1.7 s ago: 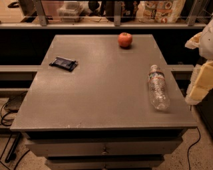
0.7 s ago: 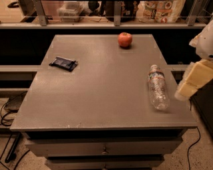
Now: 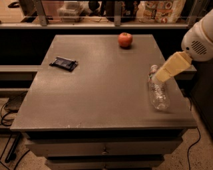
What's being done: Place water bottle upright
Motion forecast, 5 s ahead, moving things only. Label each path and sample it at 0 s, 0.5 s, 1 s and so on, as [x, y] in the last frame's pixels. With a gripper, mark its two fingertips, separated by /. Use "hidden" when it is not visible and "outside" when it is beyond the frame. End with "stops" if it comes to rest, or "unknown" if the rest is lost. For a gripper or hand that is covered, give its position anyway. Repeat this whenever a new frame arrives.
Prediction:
clear plastic water bottle: [158, 88] [158, 88] [158, 88] [158, 88] [158, 88] [159, 88] [159, 88] [160, 87] [161, 84] [155, 78] [149, 71]
robot gripper with yellow fingers: [155, 80]/[169, 64] [154, 78]/[168, 63] [151, 75]/[166, 64] [148, 74]/[165, 65] [145, 78]/[163, 69] [142, 82]/[161, 73] [142, 84]/[162, 75] [143, 84]/[161, 76] [147, 81]/[159, 74] [141, 75]/[151, 67] [134, 69]/[142, 59]

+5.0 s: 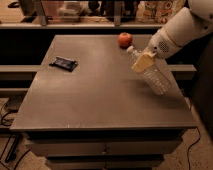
clear plastic water bottle: [149, 71] [146, 69] [143, 67] [137, 66] [125, 67] [116, 67] [114, 65] [116, 61] [119, 57] [121, 58] [123, 58]
robot gripper with yellow fingers: [134, 69]/[142, 59] [132, 69]/[139, 57] [130, 69]/[136, 55] [125, 70]/[129, 54] [116, 74]/[116, 54] [111, 76]/[106, 54] [109, 74]/[104, 51] [109, 69]/[110, 46] [111, 63]/[114, 41] [113, 62]/[117, 41] [115, 61]/[120, 42]

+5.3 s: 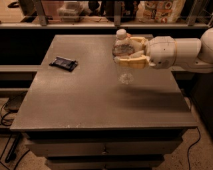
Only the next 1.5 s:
clear plastic water bottle: [124, 58] [126, 61] [128, 65] [129, 67]
robot gripper with yellow fingers: [116, 60]/[121, 42] [118, 67]/[123, 47] [121, 74]/[125, 51] [122, 78]/[126, 54]

